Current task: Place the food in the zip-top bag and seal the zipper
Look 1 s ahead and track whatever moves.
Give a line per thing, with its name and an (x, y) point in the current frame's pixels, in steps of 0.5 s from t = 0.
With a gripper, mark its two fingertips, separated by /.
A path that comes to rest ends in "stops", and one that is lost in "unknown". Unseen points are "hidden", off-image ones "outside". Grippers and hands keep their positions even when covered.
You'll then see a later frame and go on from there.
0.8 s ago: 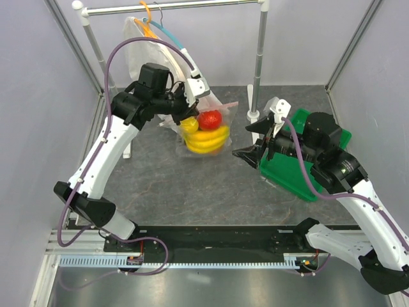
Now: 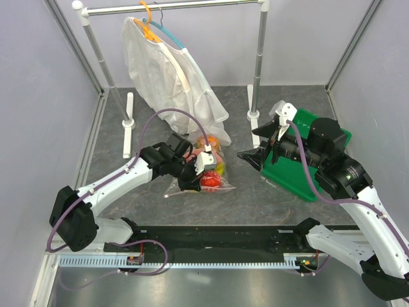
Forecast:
robot's left gripper: (201, 189)/(201, 189) (195, 157)/(201, 177) (148, 133)/(165, 144)
robot's right gripper: (239, 152)/(252, 131) (246, 151)/(262, 135) (257, 151)/(276, 141)

